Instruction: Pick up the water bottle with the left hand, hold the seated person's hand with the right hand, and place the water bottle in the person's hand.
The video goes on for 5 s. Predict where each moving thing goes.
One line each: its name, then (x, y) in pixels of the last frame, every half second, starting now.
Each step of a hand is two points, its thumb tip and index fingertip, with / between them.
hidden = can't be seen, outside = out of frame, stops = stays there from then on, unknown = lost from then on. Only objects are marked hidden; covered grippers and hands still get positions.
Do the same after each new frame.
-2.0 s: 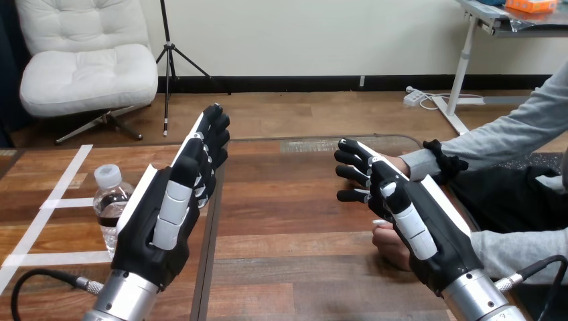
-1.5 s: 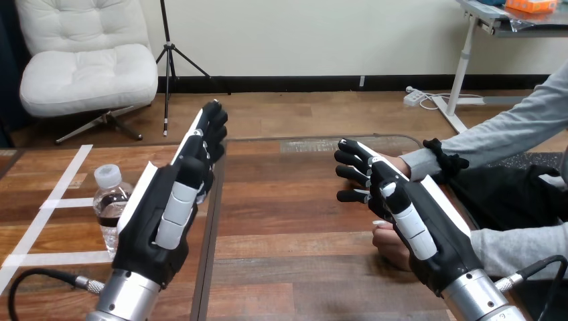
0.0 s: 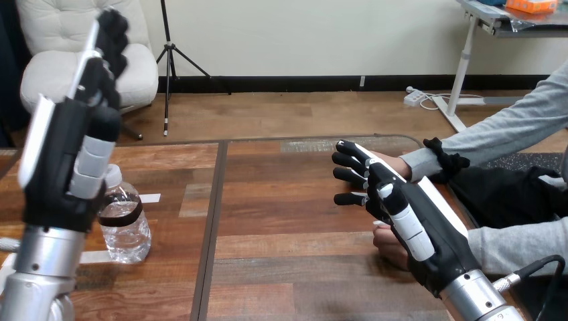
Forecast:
left robot hand: (108, 109)/(106, 12) (88, 102)/(74, 3) (60, 93)/(32, 0) (35, 91)/(5, 0) (24, 99)/(0, 16) (29, 116)/(0, 52) (39, 130)/(6, 79) (50, 139)/(17, 95) (57, 143)/(25, 107) (60, 142)/(31, 112) (72, 143)/(38, 115)

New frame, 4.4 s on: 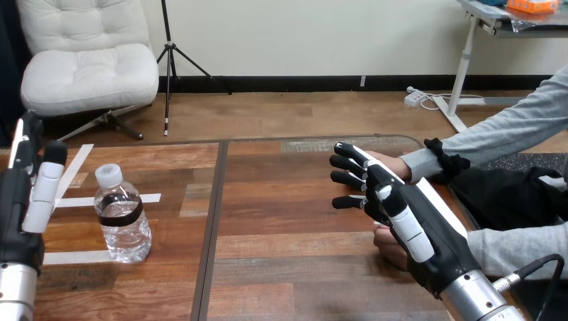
left robot hand: (58, 142)/(29, 112) (70, 143)/(36, 114) (79, 144)/(43, 116) (86, 142)/(55, 120) (92, 140)/(67, 124) (102, 146)/(68, 125) (112, 152)/(68, 127) (122, 158)/(68, 128) (128, 162)/(71, 127) (135, 170)/(75, 131) (140, 180)/(77, 137)

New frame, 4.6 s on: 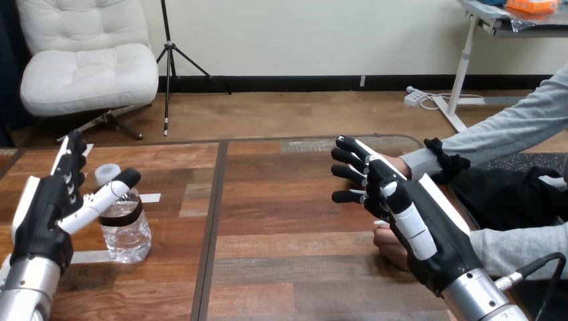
left robot hand: (137, 172)/(75, 132) (141, 182)/(77, 139) (145, 192)/(80, 145) (149, 202)/(82, 152) (157, 210)/(89, 156) (160, 215)/(93, 163) (160, 217)/(93, 171) (155, 209)/(92, 174) (152, 204)/(87, 176) (152, 210)/(80, 180) (156, 214)/(83, 183)

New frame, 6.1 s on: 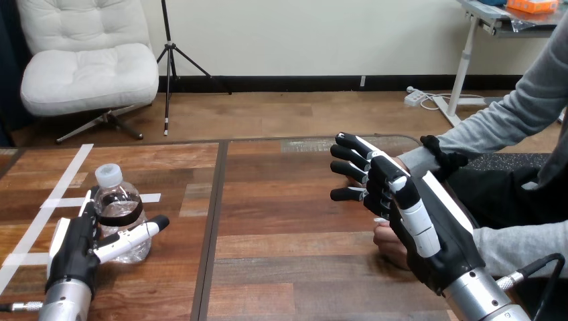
left robot hand: (167, 219)/(95, 187) (167, 213)/(96, 183) (168, 206)/(95, 178) (168, 202)/(94, 175) (168, 203)/(94, 177) (165, 205)/(93, 177) (164, 207)/(92, 174) (161, 208)/(92, 174) (157, 208)/(94, 177) (155, 208)/(97, 180) (152, 207)/(98, 183)

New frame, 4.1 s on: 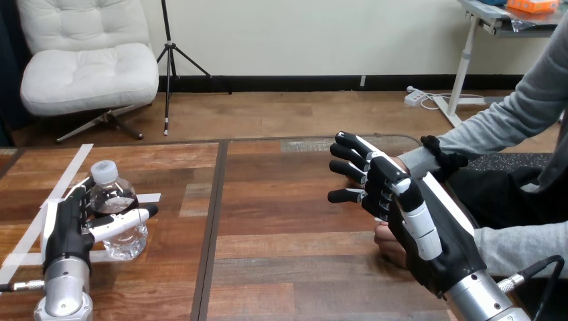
clear water bottle with white cap: (117, 213) (115, 213) (113, 213) (110, 214) (109, 215) (109, 215) (107, 212) (104, 206) (106, 197) (114, 188) (119, 183)
left robot hand: (157, 208)/(95, 177) (154, 208)/(97, 180) (151, 207)/(97, 184) (148, 206)/(95, 188) (148, 206)/(94, 190) (149, 204)/(93, 188) (148, 201)/(91, 185) (145, 195)/(87, 179) (149, 190)/(90, 166) (161, 184)/(98, 152) (167, 181)/(104, 145)
right robot hand: (375, 160)/(336, 137) (375, 156)/(336, 133) (375, 153)/(336, 129) (375, 151)/(335, 127) (375, 151)/(335, 127) (375, 151)/(335, 127) (375, 151)/(335, 127) (375, 151)/(335, 127) (375, 151)/(335, 127) (384, 176)/(333, 131) (376, 192)/(333, 136)

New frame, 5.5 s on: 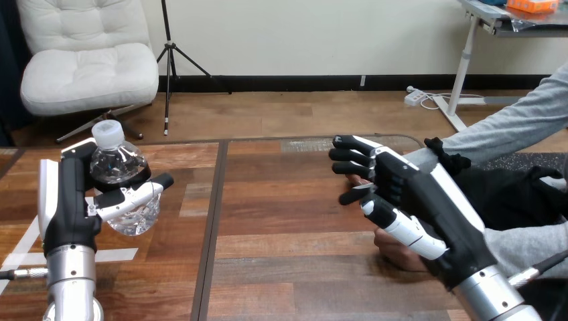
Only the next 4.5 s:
left robot hand: (171, 178)/(108, 141) (173, 181)/(110, 144) (174, 182)/(110, 147) (173, 181)/(108, 147) (171, 180)/(106, 147) (168, 179)/(102, 148) (166, 178)/(98, 149) (163, 178)/(94, 150) stops
right robot hand: (363, 203)/(334, 140) (363, 207)/(346, 137) (364, 212)/(356, 136) (365, 220)/(363, 142) (366, 229)/(369, 149) (370, 236)/(374, 154) (375, 244)/(379, 159) (381, 249)/(385, 162) (387, 249)/(393, 161) (397, 248)/(403, 160)

